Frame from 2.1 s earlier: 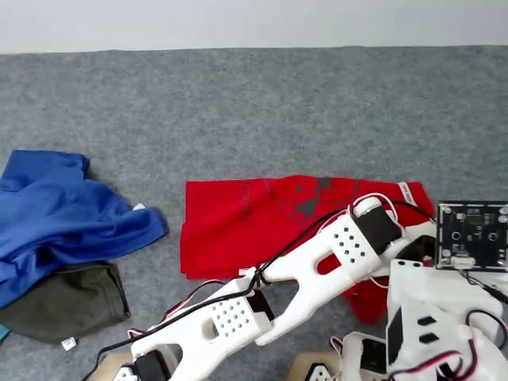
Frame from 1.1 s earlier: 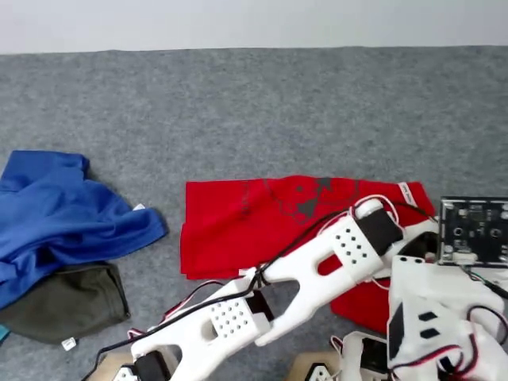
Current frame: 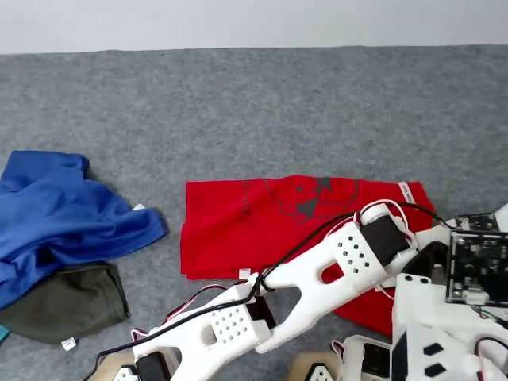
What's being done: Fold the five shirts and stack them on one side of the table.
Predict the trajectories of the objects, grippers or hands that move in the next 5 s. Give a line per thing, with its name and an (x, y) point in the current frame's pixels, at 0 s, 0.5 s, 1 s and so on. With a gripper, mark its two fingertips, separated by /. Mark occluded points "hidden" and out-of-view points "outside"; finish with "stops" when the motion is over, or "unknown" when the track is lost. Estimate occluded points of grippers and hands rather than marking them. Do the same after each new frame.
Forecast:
left gripper: (397, 281)/(402, 286) (369, 250)/(374, 255) (357, 237)/(362, 241) (351, 232)/(355, 237) (367, 268)/(372, 273) (362, 265)/(368, 269) (364, 252)/(369, 257) (348, 222)/(352, 227) (347, 232)/(352, 237) (346, 238)/(351, 243) (344, 232)/(348, 237)
right gripper: (433, 244)/(441, 244) (413, 233)/(420, 233) stops

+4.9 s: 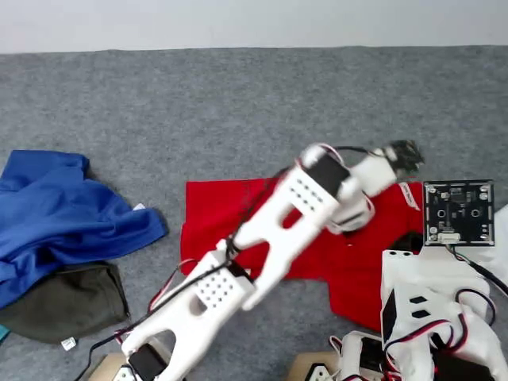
left gripper: (343, 229)/(348, 233) (347, 247)/(352, 251) (322, 220)/(327, 225) (283, 171)/(287, 176) (284, 232)/(290, 236) (286, 245)/(291, 248) (316, 255)/(321, 259) (326, 254)/(332, 259) (349, 273)/(357, 279) (360, 284)/(370, 294) (354, 284)/(365, 301)
right gripper: (410, 233)/(418, 233) (410, 233)/(418, 233) (410, 233)/(418, 233) (410, 233)/(418, 233) (409, 236)/(416, 236) (409, 236)/(416, 236) (409, 236)/(416, 236) (409, 236)/(416, 236) (412, 241)/(419, 241) (414, 246)/(421, 246) (414, 251)/(421, 251)

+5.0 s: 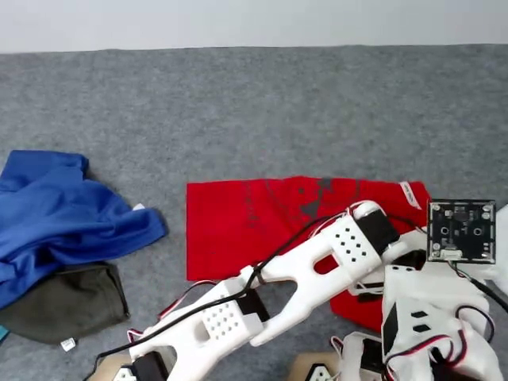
red shirt: (314, 240) (314, 240) (314, 240) (314, 240) (314, 240) (314, 240) (314, 239) (313, 237) (312, 231) stops
left gripper: (354, 284)/(365, 301) (344, 288)/(355, 306) (346, 294)/(356, 312) (353, 316)/(361, 336) (354, 320)/(360, 337) (352, 327)/(356, 333) (356, 322)/(360, 327) (366, 298)/(371, 303) (361, 254)/(366, 259) (338, 227)/(343, 232) (313, 226)/(324, 239)
right gripper: (414, 251)/(421, 251) (410, 254)/(417, 254) (412, 246)/(419, 246) (420, 214)/(427, 214) (426, 204)/(433, 204) (439, 177)/(447, 177) stops

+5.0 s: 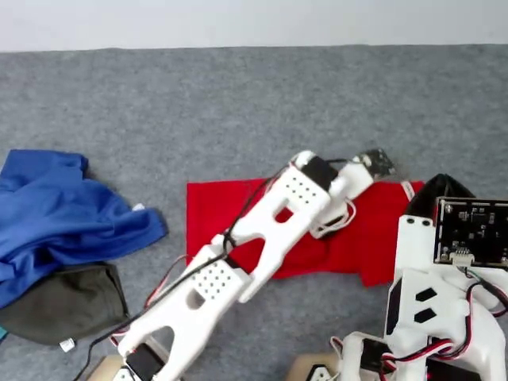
left gripper: (313, 226)/(324, 239) (323, 211)/(334, 224) (336, 219)/(346, 229) (350, 232)/(359, 240) (348, 229)/(355, 235) (319, 203)/(326, 208) (274, 171)/(281, 176) (230, 151)/(238, 155) (215, 147)/(222, 151) (210, 147)/(217, 150) (207, 146)/(214, 149)
right gripper: (438, 175)/(445, 175) (438, 175)/(445, 175) (438, 175)/(445, 175) (438, 175)/(445, 175) (434, 179)/(441, 179) (427, 188)/(434, 188) (410, 198)/(417, 198) (396, 212)/(405, 212) (401, 220)/(410, 220) (409, 221)/(417, 221) (407, 229)/(416, 229)

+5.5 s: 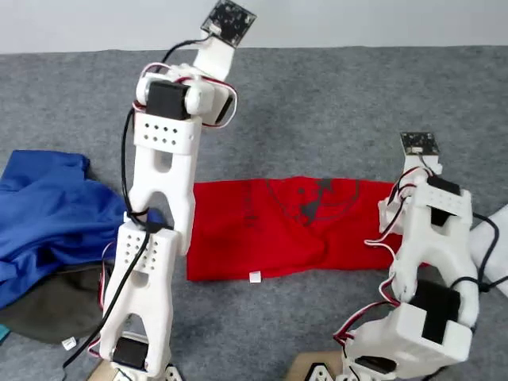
red shirt: (310, 227) (310, 227) (310, 227) (310, 227) (310, 227) (301, 226) (263, 221) (258, 220) (292, 217) (306, 216) (310, 218)
left gripper: (204, 145)/(211, 148) (187, 175)/(202, 179) (171, 205)/(193, 210) (171, 234)/(200, 243) (181, 240)/(204, 248) (186, 242)/(192, 245) (145, 225)/(151, 227) (163, 219)/(169, 222) (258, 208)/(264, 212) (307, 204)/(312, 208) (334, 213)/(339, 218)
right gripper: (406, 237)/(414, 237) (416, 232)/(424, 232) (427, 228)/(435, 228) (426, 237)/(434, 237) (426, 231)/(434, 231) (426, 231)/(434, 231) (423, 229)/(431, 229) (424, 230)/(432, 230) (433, 232)/(441, 232) (455, 236)/(463, 236) (456, 236)/(463, 236)

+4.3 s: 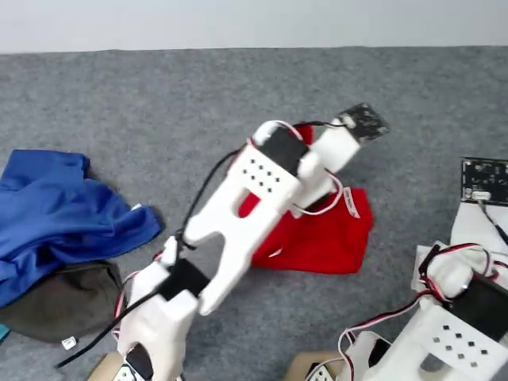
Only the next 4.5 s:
red shirt: (305, 214) (309, 217) (313, 220) (314, 224) (314, 230) stops
left gripper: (296, 200)/(302, 204) (323, 209)/(328, 214) (343, 219)/(351, 227) (332, 210)/(345, 222) (262, 182)/(275, 190) (152, 163)/(163, 167) (100, 169)/(110, 169) (78, 175)/(87, 175) stops
right gripper: (455, 236)/(463, 236) (455, 236)/(463, 236) (456, 236)/(464, 236) (456, 236)/(464, 236) (432, 233)/(440, 233) (372, 225)/(380, 225) (343, 234)/(350, 234) (351, 251)/(358, 251) (362, 236)/(369, 236) (382, 218)/(389, 218)

